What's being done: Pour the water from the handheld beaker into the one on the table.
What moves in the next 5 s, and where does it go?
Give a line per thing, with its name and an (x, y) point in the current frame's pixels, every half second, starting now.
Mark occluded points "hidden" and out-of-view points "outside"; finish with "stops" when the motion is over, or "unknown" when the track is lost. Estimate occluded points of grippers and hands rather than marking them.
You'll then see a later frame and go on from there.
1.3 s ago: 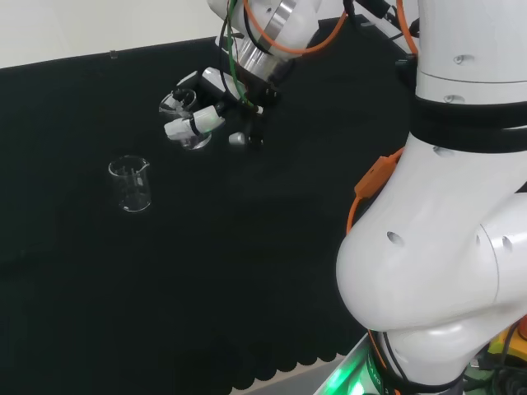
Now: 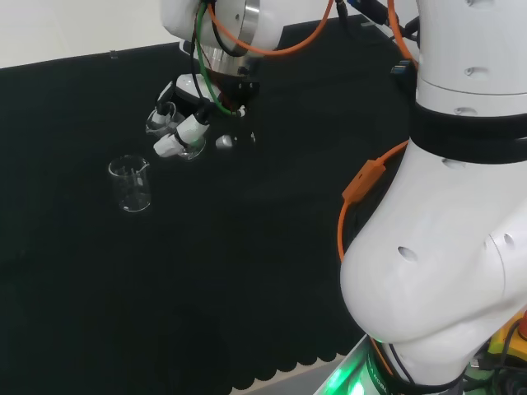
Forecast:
clear glass beaker: (176, 132) (171, 134) (167, 136) (165, 137) (162, 139) (161, 140) (161, 141) (160, 142) (159, 142) (156, 141) (154, 143)
robot's hand: (160, 135) (157, 139) (150, 142) (143, 145) (147, 147) (150, 147) (150, 148) (150, 148) (147, 148) stops

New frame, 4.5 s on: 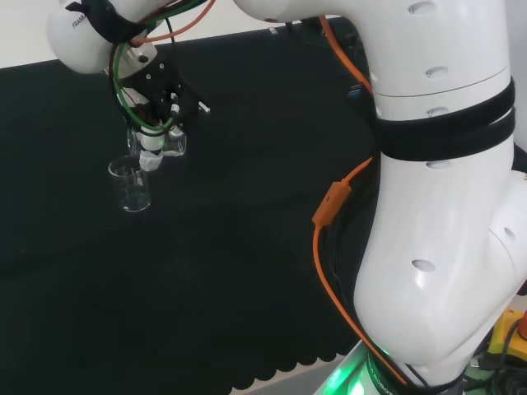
clear glass beaker: (156, 141) (154, 143) (153, 145) (153, 146) (153, 145) (152, 145) (152, 145) (150, 143) (148, 141) stops

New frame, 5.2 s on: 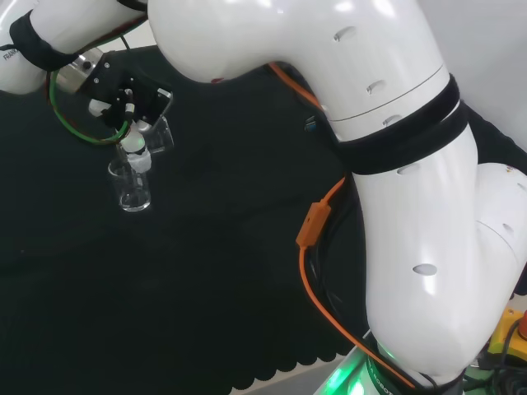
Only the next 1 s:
robot's hand: (140, 149) (139, 145) (136, 138)

